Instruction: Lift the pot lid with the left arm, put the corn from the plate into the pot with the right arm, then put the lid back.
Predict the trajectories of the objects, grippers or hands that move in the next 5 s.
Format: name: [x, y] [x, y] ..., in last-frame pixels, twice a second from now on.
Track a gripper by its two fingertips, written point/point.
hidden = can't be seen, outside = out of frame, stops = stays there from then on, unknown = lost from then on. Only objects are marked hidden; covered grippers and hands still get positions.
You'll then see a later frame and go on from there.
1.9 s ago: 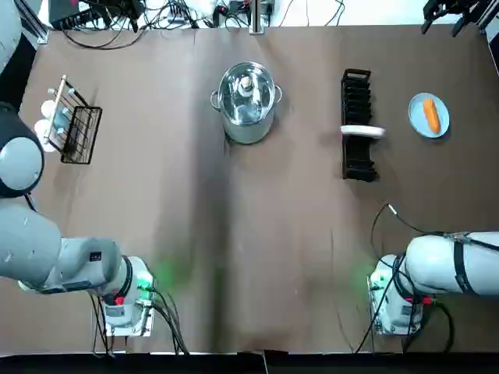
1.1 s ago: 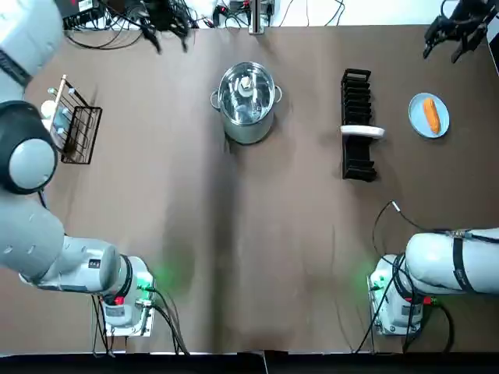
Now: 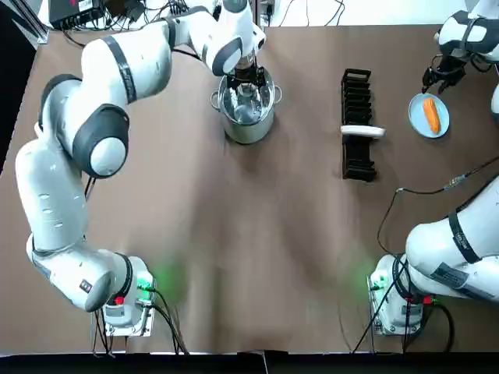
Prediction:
glass pot lid: [246, 93] [247, 94] [247, 94] [247, 94] [244, 89] [220, 65] [193, 64] [168, 64] [158, 72] [154, 75] [154, 75]
orange corn cob: [431, 115] [431, 115] [431, 115] [433, 117] [430, 112] [429, 86] [383, 79] [334, 75] [285, 80] [255, 88] [251, 97]
left gripper: [234, 90]/[260, 88] [237, 87]/[255, 86] [241, 86]/[252, 85] [241, 86]/[252, 85] [238, 80]/[249, 79] [214, 57]/[225, 55] [187, 55]/[198, 53] [161, 54]/[171, 54] [150, 62]/[161, 61] [147, 64]/[157, 63] [147, 64]/[157, 63]
right gripper: [423, 92]/[439, 93] [428, 102]/[441, 101] [425, 107]/[441, 104] [426, 110]/[438, 107] [423, 105]/[436, 101] [421, 80]/[434, 75] [375, 73]/[389, 69] [326, 68]/[340, 64] [279, 70]/[292, 69] [250, 77]/[263, 77] [246, 86]/[258, 86]

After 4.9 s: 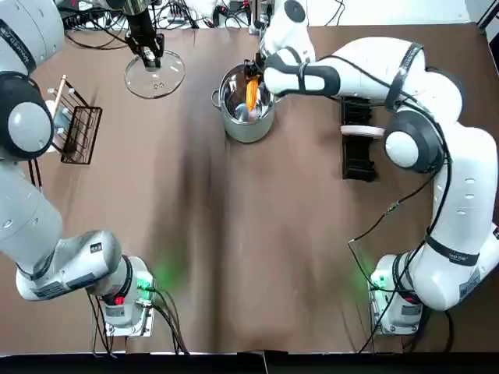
glass pot lid: [154, 75] [154, 75] [159, 69] [179, 70] [205, 74] [232, 78] [244, 86] [248, 93] stops
orange corn cob: [252, 93] [249, 110] [246, 109] stops
left gripper: [147, 64]/[157, 63] [147, 64]/[157, 63] [150, 59]/[161, 58] [171, 61]/[182, 60] [198, 66]/[209, 65] [225, 71]/[236, 69] [237, 79]/[248, 77] [241, 85]/[252, 84] [241, 87]/[252, 86] [239, 87]/[253, 86] [226, 77]/[248, 73]
right gripper: [247, 81]/[259, 81] [244, 99]/[256, 99] [239, 95]/[256, 93] [258, 78]/[278, 76] [286, 58]/[308, 55] [315, 37]/[337, 35] [352, 28]/[377, 24] [380, 27]/[408, 22] [394, 29]/[424, 26] [402, 26]/[433, 26] [397, 25]/[427, 25]

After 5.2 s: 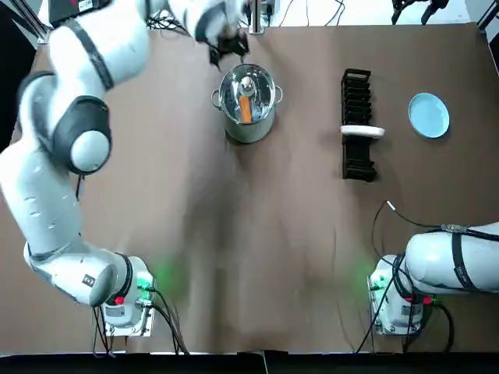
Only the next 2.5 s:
left gripper: [218, 69]/[242, 63] [158, 39]/[186, 44] [131, 33]/[158, 38] [107, 28]/[133, 33] [96, 25]/[123, 28] [87, 23]/[115, 23]
right gripper: [394, 24]/[423, 24] [394, 25]/[423, 25] [390, 31]/[419, 30] [387, 36]/[416, 34] [397, 29]/[427, 31] [405, 23]/[435, 28]

